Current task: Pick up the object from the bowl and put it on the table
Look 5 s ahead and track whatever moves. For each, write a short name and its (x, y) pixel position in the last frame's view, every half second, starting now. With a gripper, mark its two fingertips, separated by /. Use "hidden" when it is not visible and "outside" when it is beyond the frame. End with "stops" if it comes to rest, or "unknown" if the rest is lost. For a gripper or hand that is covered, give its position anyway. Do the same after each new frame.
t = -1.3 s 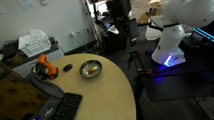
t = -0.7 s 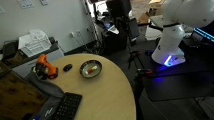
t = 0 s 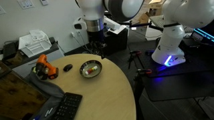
glue stick: (91, 70) (91, 70) (91, 70) (91, 70) (91, 70) (91, 70) (90, 71) (91, 73) (94, 78) (97, 86) (99, 90)
gripper: (94, 50)/(102, 58) (91, 49)/(98, 56) (90, 51)/(97, 58) (85, 59)/(91, 66) (85, 65)/(90, 72) (87, 69)/(91, 74) (89, 71)/(90, 73) (85, 72)/(87, 74) (89, 79)/(92, 81) (93, 89)/(97, 90) (96, 95)/(100, 95)

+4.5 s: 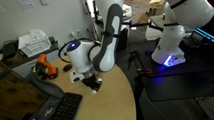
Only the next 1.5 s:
glue stick: (97, 86) (99, 91) (104, 89) (107, 91)
gripper: (93, 89)/(97, 90) (96, 95)/(100, 95) (101, 92)/(105, 92) (99, 91)/(107, 91)

